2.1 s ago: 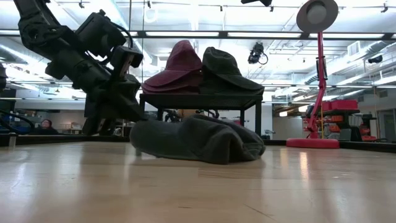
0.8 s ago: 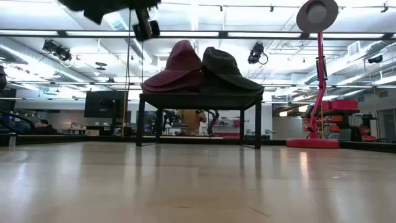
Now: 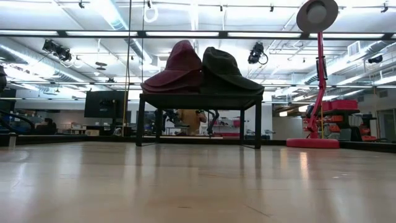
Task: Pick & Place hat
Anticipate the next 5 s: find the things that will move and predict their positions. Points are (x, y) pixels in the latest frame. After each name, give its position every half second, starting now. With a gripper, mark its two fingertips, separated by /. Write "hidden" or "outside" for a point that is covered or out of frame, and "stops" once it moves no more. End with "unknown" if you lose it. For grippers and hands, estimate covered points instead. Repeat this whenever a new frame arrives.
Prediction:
dark green baseball cap: hidden hidden hidden hidden (219, 2) (218, 5) (208, 5) hidden hidden hidden hidden

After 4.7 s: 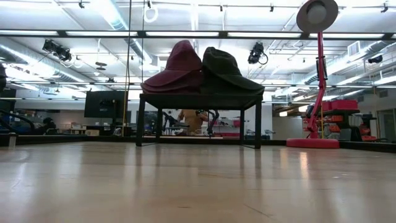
dark green baseball cap: hidden hidden hidden hidden hidden hidden (218, 2) (214, 3) (209, 5) (207, 6) (212, 8)

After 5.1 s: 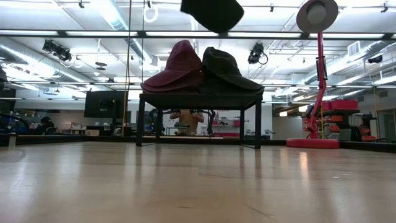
dark green baseball cap: (213, 8) (218, 20) (223, 32) (226, 45) (225, 50) (227, 51) (227, 53) (226, 55) stops
robot's left gripper: outside outside (218, 4)/(219, 6) (222, 18)/(223, 19) (222, 26)/(223, 28) (225, 25)/(226, 28) (225, 24)/(228, 30) (217, 20)/(219, 27) (207, 24)/(207, 30) outside outside

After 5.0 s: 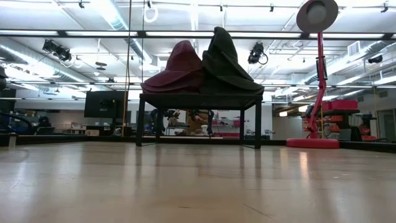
robot's left gripper: outside outside outside (170, 5)/(170, 5) (140, 23)/(140, 23) (120, 30)/(120, 30) (113, 42)/(113, 42) (112, 46)/(112, 46) (112, 46)/(112, 46) (111, 50)/(111, 50) (110, 64)/(109, 64)
robot's right gripper: outside (242, 1)/(242, 1) (253, 4)/(253, 4) (270, 18)/(270, 18) (283, 31)/(283, 31) (288, 52)/(288, 52) (294, 50)/(294, 50) (304, 42)/(304, 42) (301, 40)/(301, 40) (304, 54)/(304, 54) (308, 67)/(308, 67)

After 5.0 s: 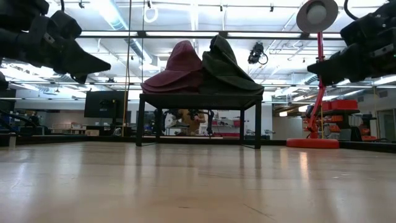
robot's left gripper: (110, 64)/(109, 64) (108, 66)/(108, 66) (100, 40)/(100, 40) (96, 12)/(96, 11) (91, 26)/(91, 26) (84, 36)/(84, 36) stops

